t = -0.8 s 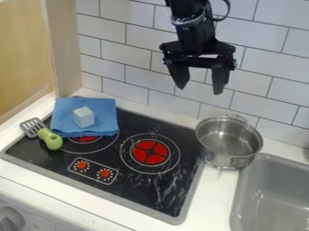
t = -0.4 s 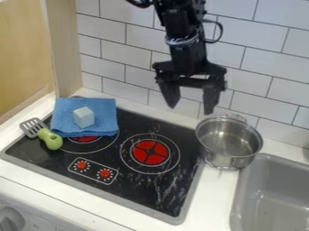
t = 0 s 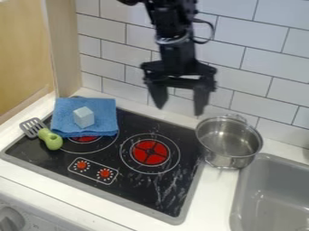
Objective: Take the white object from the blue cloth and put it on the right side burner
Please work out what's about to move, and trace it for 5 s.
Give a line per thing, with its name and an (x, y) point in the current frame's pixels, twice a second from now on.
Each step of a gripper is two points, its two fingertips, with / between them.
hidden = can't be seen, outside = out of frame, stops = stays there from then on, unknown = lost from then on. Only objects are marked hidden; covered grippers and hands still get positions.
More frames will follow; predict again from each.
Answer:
white cube: (84, 117) (84, 117) (84, 117) (83, 116) (83, 115) (83, 114) (82, 112) (78, 110) (100, 108) (129, 106) (157, 105)
black robot gripper: (160, 109)/(198, 116) (120, 102)/(158, 108) (80, 96)/(118, 100) (62, 98)/(100, 101) (59, 103)/(97, 106) (57, 109)/(93, 112) (58, 112)/(89, 114) (65, 111)/(86, 112) (89, 109)/(108, 111) (117, 106)/(137, 110) (146, 104)/(165, 108)

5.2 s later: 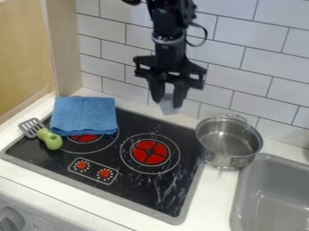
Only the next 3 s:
white cube: (168, 104) (183, 113) (180, 121) (175, 129) (166, 137) stops
black robot gripper: (157, 103)/(177, 108) (172, 111)/(191, 117) (168, 119)/(188, 125) (164, 126)/(183, 133) (150, 134)/(175, 141) (141, 132)/(178, 140) (143, 124)/(179, 132)

